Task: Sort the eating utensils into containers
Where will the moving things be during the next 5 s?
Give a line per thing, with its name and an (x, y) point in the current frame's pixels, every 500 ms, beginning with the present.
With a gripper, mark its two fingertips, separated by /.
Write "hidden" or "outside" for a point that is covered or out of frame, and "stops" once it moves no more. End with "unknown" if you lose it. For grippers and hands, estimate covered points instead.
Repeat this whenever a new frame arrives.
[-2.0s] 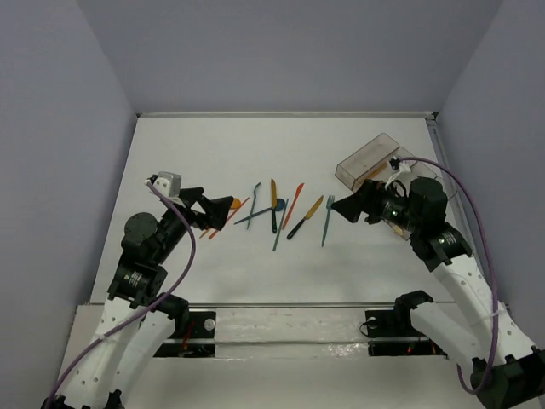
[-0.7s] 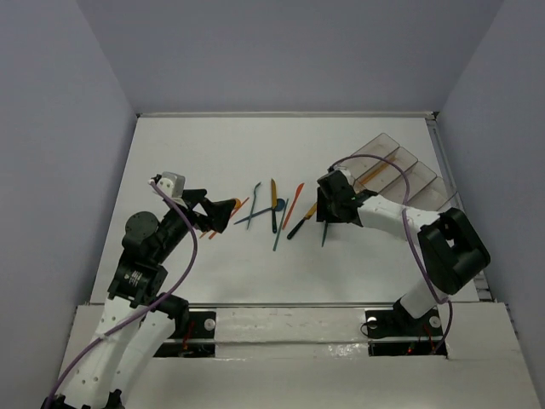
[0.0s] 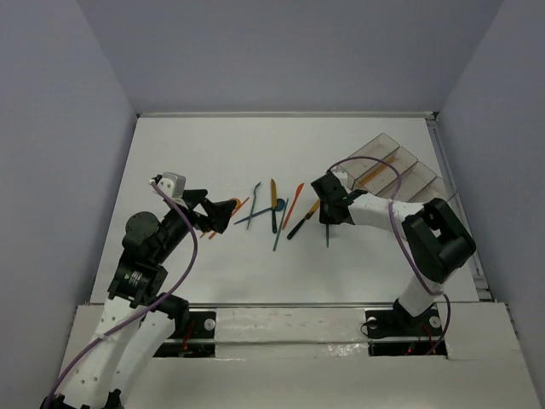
teal plastic fork: (329, 220) (345, 182) hidden (380, 149) (377, 157) (373, 164) stops
teal plastic fork: (254, 204) (254, 204) (254, 204) (254, 204) (254, 204) (254, 204) (254, 204) (254, 204) (254, 204) (257, 203) (267, 191)
left gripper: (208, 191)/(237, 202) (209, 192)/(238, 204) (211, 193)/(239, 206) (211, 193)/(240, 207) (210, 193)/(239, 206) (210, 193)/(239, 206) (179, 190)/(208, 190) (172, 189)/(201, 186) (175, 191)/(205, 187) stops
right gripper: (326, 219)/(330, 219) (341, 189)/(346, 190) (368, 167)/(372, 169) (374, 154)/(378, 157) (368, 147)/(378, 157) (363, 147)/(381, 163) (280, 181)/(297, 187) (249, 205)/(262, 206) (249, 209)/(261, 210) (255, 209)/(259, 209) (263, 199)/(267, 199)

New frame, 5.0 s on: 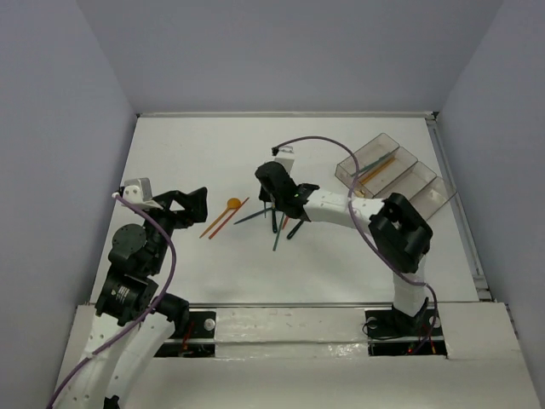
teal plastic fork: (267, 191) (367, 151) (374, 154) (367, 158) (364, 159) (364, 159) (364, 159) (364, 159) (364, 159) hidden (364, 159)
gold knife with dark handle: (273, 205) (273, 205) (273, 205) (273, 205) (273, 205) (273, 205) (274, 205) (275, 205) hidden (344, 155) (402, 158)
right gripper: (263, 199)/(267, 199) (357, 156)/(361, 158) (369, 150)/(376, 155) (366, 149)/(377, 160) (335, 169)/(350, 179) (276, 216)/(290, 218) (271, 225)/(281, 225) (272, 227)/(279, 227) (278, 221)/(282, 221) (332, 181)/(336, 183) (382, 177)/(386, 180)

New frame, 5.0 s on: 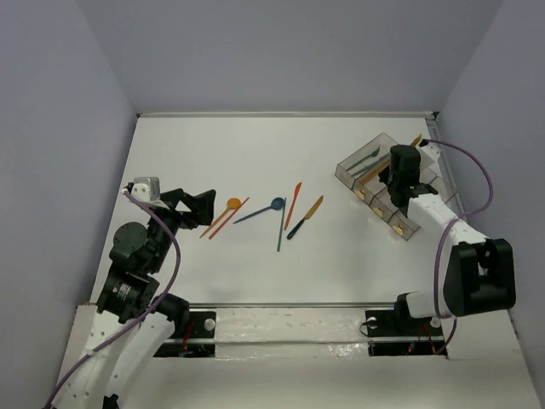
gold knife with dark handle: (401, 157) (413, 179) (405, 191) hidden (401, 194) stops
gold knife with dark handle: (305, 217) (305, 217) (305, 217) (305, 217) (305, 217) (306, 217) (311, 218) (314, 219) (318, 221) (321, 211) (386, 180)
right gripper: (381, 176)/(386, 179) (392, 194)/(396, 198) (387, 195)/(399, 208) (360, 190)/(374, 201) (297, 225)/(309, 229) (295, 226)/(305, 231) (303, 232)/(308, 234) (308, 234)/(313, 235) (314, 238)/(318, 239) (316, 233)/(320, 234) (370, 203)/(374, 205)

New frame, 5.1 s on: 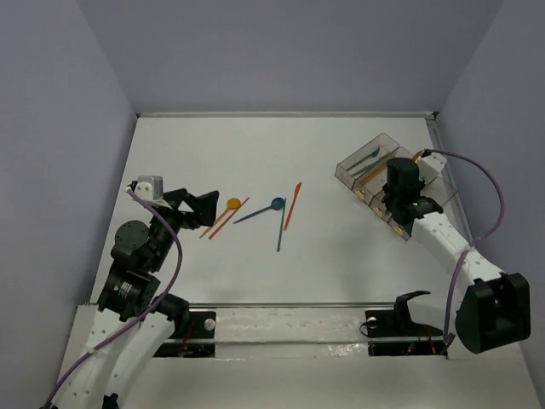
gold knife with dark handle: (402, 173) (407, 187) (406, 196) stops
orange plastic knife: (293, 204) (293, 204) (293, 204) (293, 204) (293, 204) (294, 204) (298, 204) (311, 201) (385, 175) (407, 185) (399, 188)
right gripper: (383, 195)/(387, 199) (396, 195)/(400, 199) (393, 180)/(406, 194) (323, 187)/(340, 196) (284, 206)/(299, 208) (287, 213)/(297, 215) (295, 214)/(300, 214) (307, 211)/(311, 212) (375, 186)/(379, 189) (399, 189)/(403, 192) (387, 179)/(400, 191)

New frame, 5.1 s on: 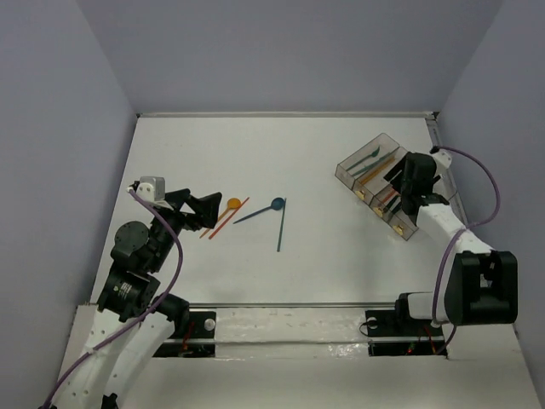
blue spoon: (262, 210) (262, 210) (262, 210) (261, 209) (259, 206) (260, 206) (264, 206) hidden hidden (391, 169) (384, 181)
right gripper: (385, 177)/(399, 191) (303, 203)/(319, 210) (250, 224)/(266, 226) (246, 218)/(258, 220) (249, 210)/(254, 212) (253, 210)/(257, 212) (261, 213)/(265, 214) (308, 192)/(313, 193) (377, 163)/(382, 165) (382, 168)/(388, 172) (354, 159)/(371, 175)

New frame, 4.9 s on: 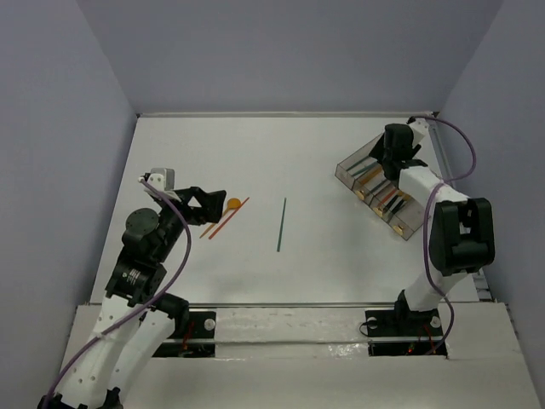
yellow-orange spoon: (222, 216) (222, 216) (222, 216) (222, 216) (214, 210) (214, 210) (216, 210) (222, 213) (235, 218) (331, 166) (386, 168)
orange chopstick: (229, 218) (229, 218) (229, 218) (229, 218) (229, 218) (229, 218) (232, 219) (241, 223) (248, 225) stops
left gripper: (197, 187)/(226, 192) (187, 187)/(216, 187) (179, 187)/(211, 187) (179, 188)/(212, 188) (179, 188)/(212, 188) (175, 189)/(209, 188) (172, 190)/(205, 187) (172, 190)/(205, 187) (172, 190)/(205, 187) (175, 190)/(210, 189) (179, 190)/(213, 190)
right gripper: (370, 154)/(387, 171) (243, 193)/(260, 199) (222, 214)/(237, 216) (221, 217)/(233, 218) (211, 210)/(216, 210) (212, 212)/(216, 213) (214, 215)/(218, 216) (221, 218)/(225, 218) (233, 221)/(238, 221) (330, 165)/(334, 169) (391, 166)/(394, 170)

